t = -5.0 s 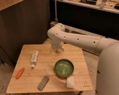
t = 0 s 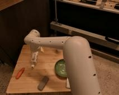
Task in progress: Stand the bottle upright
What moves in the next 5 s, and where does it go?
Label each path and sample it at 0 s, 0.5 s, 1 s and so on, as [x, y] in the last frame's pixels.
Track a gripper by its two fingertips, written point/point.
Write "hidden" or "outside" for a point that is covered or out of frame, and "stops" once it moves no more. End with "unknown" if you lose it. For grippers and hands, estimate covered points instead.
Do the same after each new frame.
robot's right gripper: [42, 54]/[31, 55] [40, 54]/[29, 56] [38, 55]/[27, 57] [38, 56]/[27, 58] [38, 56]/[27, 58] [38, 56]/[28, 59] [39, 57]/[28, 59] [39, 57]/[28, 59] stops

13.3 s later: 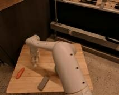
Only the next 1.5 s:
clear plastic bottle with white cap: [35, 57] [32, 60] [32, 62] [33, 63]
robot's right gripper: [35, 60]/[35, 60] [33, 62]/[32, 62] [31, 63]/[28, 64] [33, 64]/[31, 64]

